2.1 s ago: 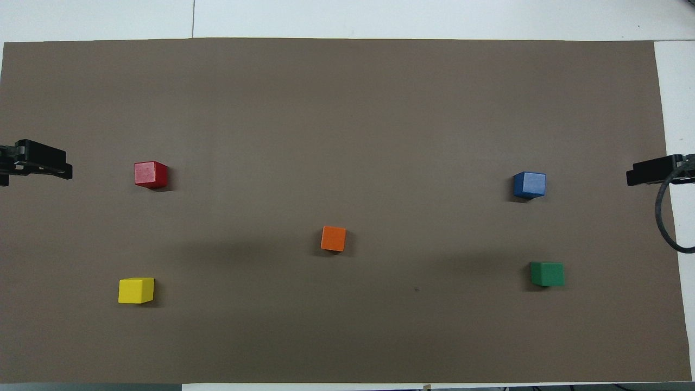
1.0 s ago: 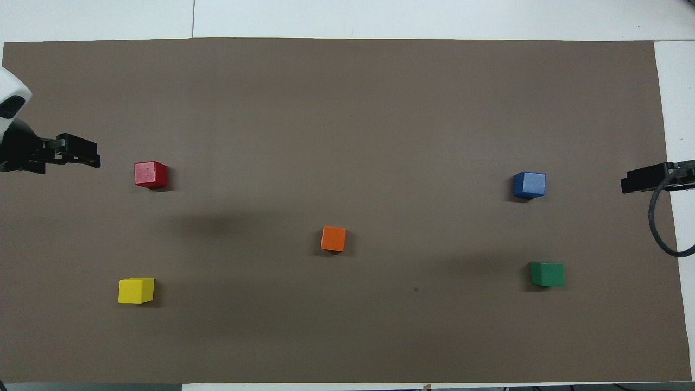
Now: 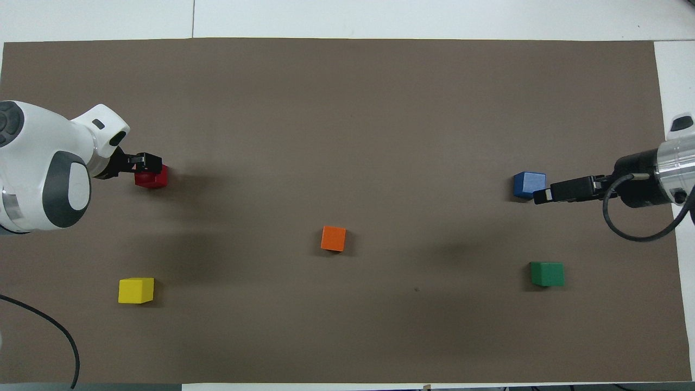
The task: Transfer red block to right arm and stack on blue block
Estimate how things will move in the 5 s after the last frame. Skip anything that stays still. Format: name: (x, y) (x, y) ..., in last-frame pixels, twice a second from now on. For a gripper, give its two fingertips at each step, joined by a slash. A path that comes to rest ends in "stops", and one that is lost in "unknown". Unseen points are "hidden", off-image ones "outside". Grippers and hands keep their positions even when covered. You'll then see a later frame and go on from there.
red block: (151, 175) (152, 176) (154, 177) (189, 175) (303, 193) (326, 194) (330, 199) (335, 204) stops
robot's left gripper: (167, 169)/(129, 172) (170, 171)/(137, 174) (166, 168)/(144, 179) (229, 168)/(210, 195) (328, 187)/(321, 222) (327, 171)/(329, 205) (330, 186)/(336, 219) (338, 185)/(345, 219) stops
robot's right gripper: (549, 192)/(523, 192) (497, 184)/(490, 181) (438, 197)/(437, 195) (394, 214)/(405, 213) (358, 225)/(387, 223) (350, 225)/(387, 224) (339, 199)/(379, 197) (314, 188)/(351, 185) (312, 187)/(351, 179) (304, 199)/(344, 191) (310, 200)/(335, 194)

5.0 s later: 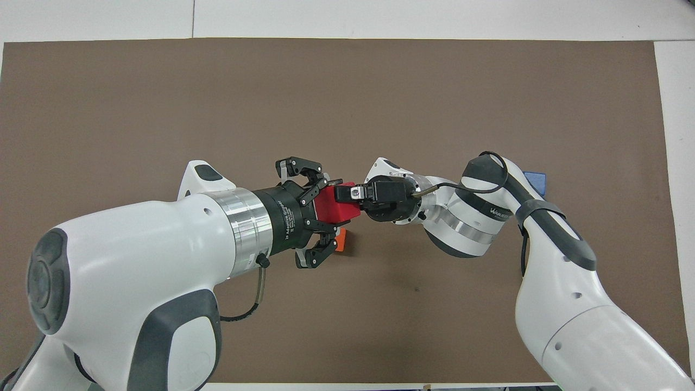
red block: (338, 204) (342, 203) (356, 187) (399, 189) (466, 199) (522, 201) (554, 182) (551, 175) (543, 175) stops
robot's left gripper: (338, 183)/(345, 216) (340, 177)/(349, 221) (247, 150)/(262, 212) (103, 125)/(118, 186) (50, 136)/(45, 189) (48, 139)/(12, 175) (74, 146)/(22, 161) (114, 157)/(62, 163) (112, 140)/(60, 144) (117, 147)/(65, 151) (105, 157)/(51, 161)
robot's right gripper: (310, 200)/(335, 194) (321, 194)/(345, 189) (331, 185)/(353, 179) (360, 179)/(368, 175) (448, 205)/(444, 205) (513, 202)/(497, 204) (558, 172)/(533, 175) (560, 165)/(535, 166) (551, 170)/(527, 169) (550, 172)/(526, 171) (554, 177)/(520, 174)

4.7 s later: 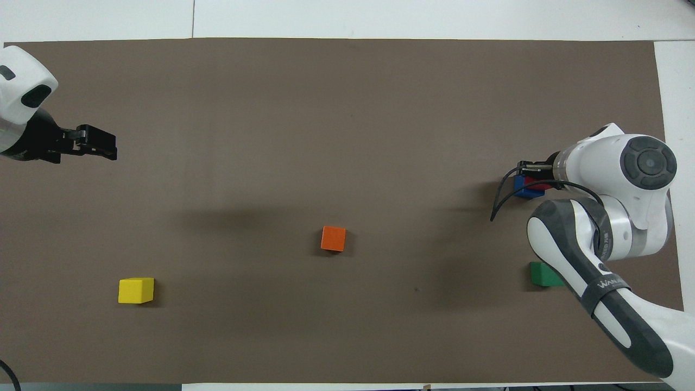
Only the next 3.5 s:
robot's left gripper: (114, 154)/(61, 158) (104, 157)/(50, 161) stops
robot's right gripper: (550, 172)/(526, 170) (557, 179)/(517, 176) (579, 169)/(534, 165) (602, 152)/(552, 150) (654, 153)/(595, 157) outside/(638, 173) outside/(642, 187) outside/(642, 186)

